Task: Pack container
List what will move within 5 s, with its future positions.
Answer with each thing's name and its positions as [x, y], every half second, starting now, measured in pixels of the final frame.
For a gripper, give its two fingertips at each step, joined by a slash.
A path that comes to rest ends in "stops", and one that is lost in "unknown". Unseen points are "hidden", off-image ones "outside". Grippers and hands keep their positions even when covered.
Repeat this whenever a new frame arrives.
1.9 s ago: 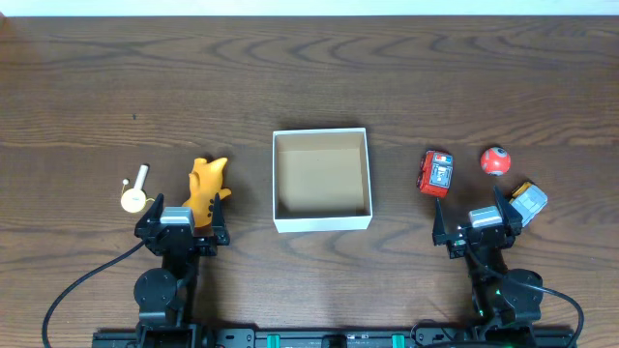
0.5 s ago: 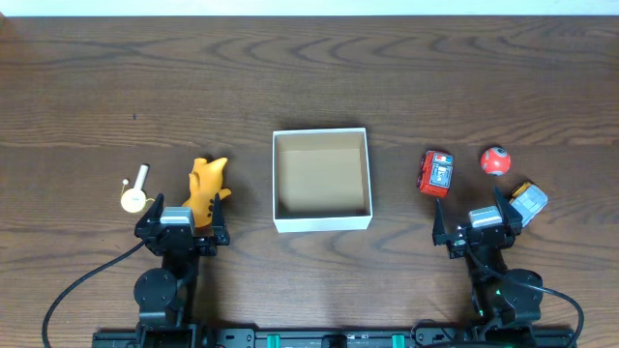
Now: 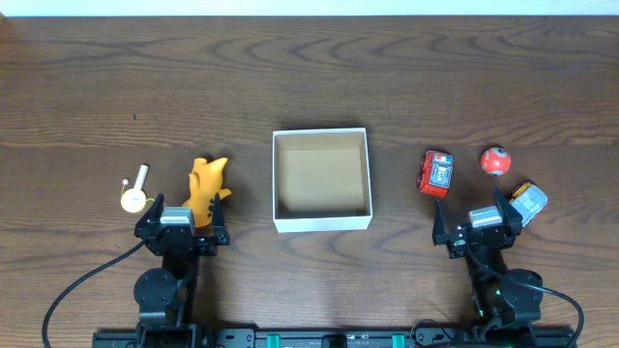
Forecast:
robot's right gripper: [437, 199]/[491, 188] [437, 199]/[491, 188] [436, 199]/[491, 188] [439, 197]/[491, 193] [447, 185]/[500, 184] [433, 146]/[482, 150] [422, 148]/[468, 159] [418, 163]/[459, 173] [422, 173]/[451, 181] stops

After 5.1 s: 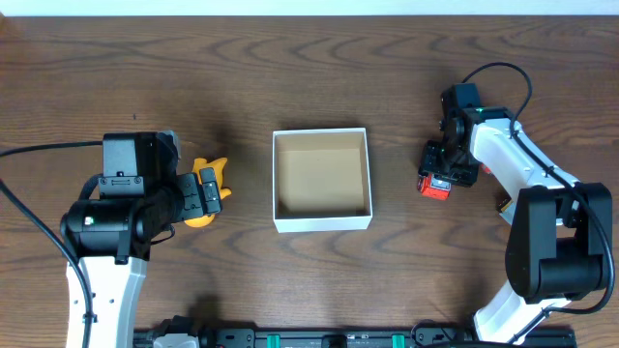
red toy truck: [436, 176] [434, 164] [367, 138] [345, 153] [339, 170] [342, 171] stops
robot's right gripper: [424, 174]/[448, 180] [423, 155]/[448, 160] [355, 136]/[382, 133] [324, 156]/[350, 156] [324, 168]/[349, 171] [334, 168]/[357, 171] [333, 171]/[357, 173] [327, 170]/[363, 173] [328, 166]/[363, 168] [333, 149]/[342, 148] [317, 161]/[317, 161]

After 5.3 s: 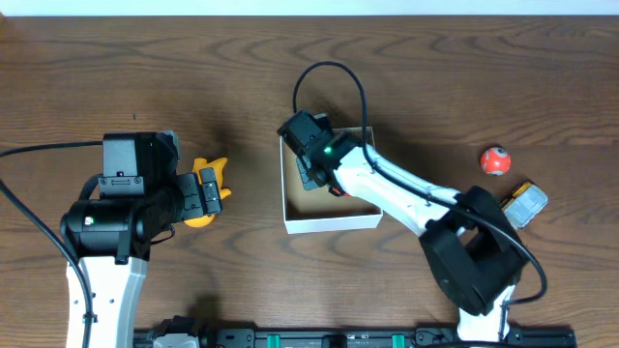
robot's right gripper: [324, 166]/[324, 166] [336, 161]/[338, 161] [335, 160]/[338, 160] [320, 161]/[346, 156] [388, 110]/[431, 113] [519, 151]/[558, 192] [510, 179]/[543, 218] [509, 185]/[544, 222] [506, 188]/[539, 222] [496, 198]/[529, 230] [496, 200]/[525, 227]

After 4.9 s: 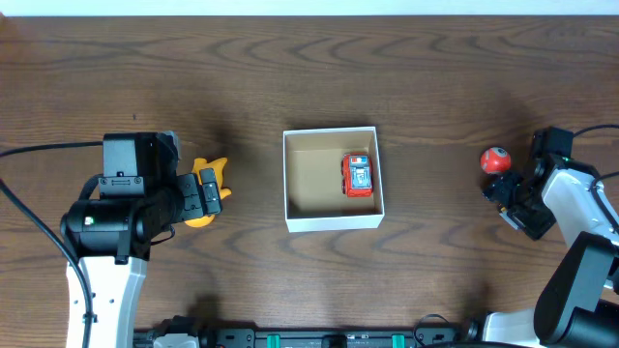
yellow and grey toy truck: [523, 205] [522, 203] [520, 201] hidden hidden hidden [343, 120] [336, 124] hidden hidden hidden
robot's right gripper: [495, 199]/[526, 228] [496, 201]/[525, 227] [498, 200]/[524, 223] [503, 201]/[520, 216] [503, 201]/[520, 216] [501, 169]/[521, 183] [368, 138]/[392, 137] [326, 149]/[349, 148] [316, 174]/[338, 173] [315, 189]/[337, 191] [317, 196]/[338, 198]

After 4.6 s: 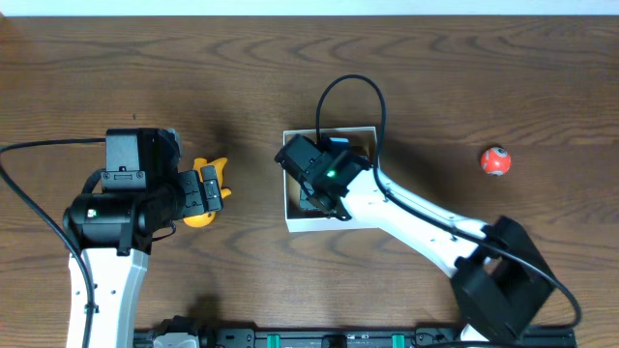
robot's right gripper: [316, 192]/[337, 194] [317, 196]/[338, 198] [321, 181]/[352, 185] [322, 177]/[348, 179] [318, 152]/[318, 152] [309, 151]/[309, 151] [311, 151]/[311, 151] [324, 149]/[324, 149] [311, 153]/[311, 153] [309, 156]/[309, 156] [306, 165]/[306, 165]

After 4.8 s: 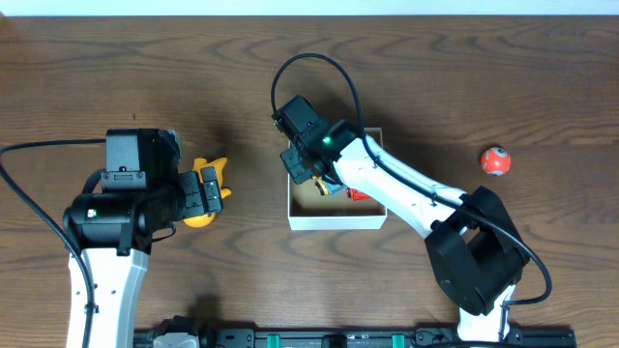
robot's right gripper: [303, 159]/[303, 159] [318, 157]/[318, 157] [319, 157]/[319, 157] [308, 159]/[308, 159] [321, 162]/[321, 162] [313, 159]/[321, 157] [305, 160]/[313, 157] [293, 144]/[306, 139] [355, 95]/[383, 93] [507, 97]/[554, 131] [483, 144]/[522, 172]

